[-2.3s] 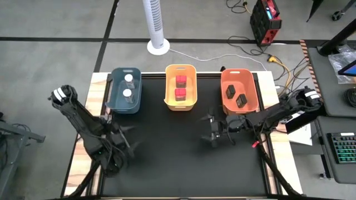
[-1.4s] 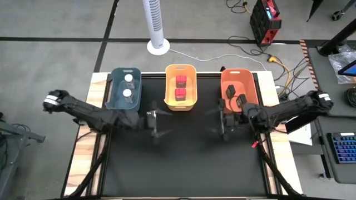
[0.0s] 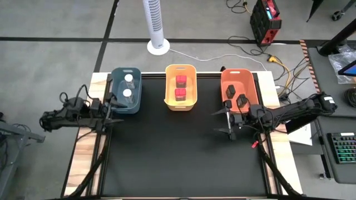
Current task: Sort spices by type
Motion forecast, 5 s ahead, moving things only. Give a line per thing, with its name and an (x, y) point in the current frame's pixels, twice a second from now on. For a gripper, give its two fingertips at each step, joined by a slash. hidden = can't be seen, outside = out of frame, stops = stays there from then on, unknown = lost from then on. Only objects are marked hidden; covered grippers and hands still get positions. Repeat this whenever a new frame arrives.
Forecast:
left gripper: (128, 107)/(124, 120) (136, 111)/(133, 123) (140, 114)/(138, 126) stops
right gripper: (211, 114)/(213, 129) (213, 113)/(215, 128) (222, 108)/(224, 123) (233, 103)/(234, 118) (234, 105)/(235, 120) (230, 109)/(230, 123) (228, 109)/(229, 123) stops

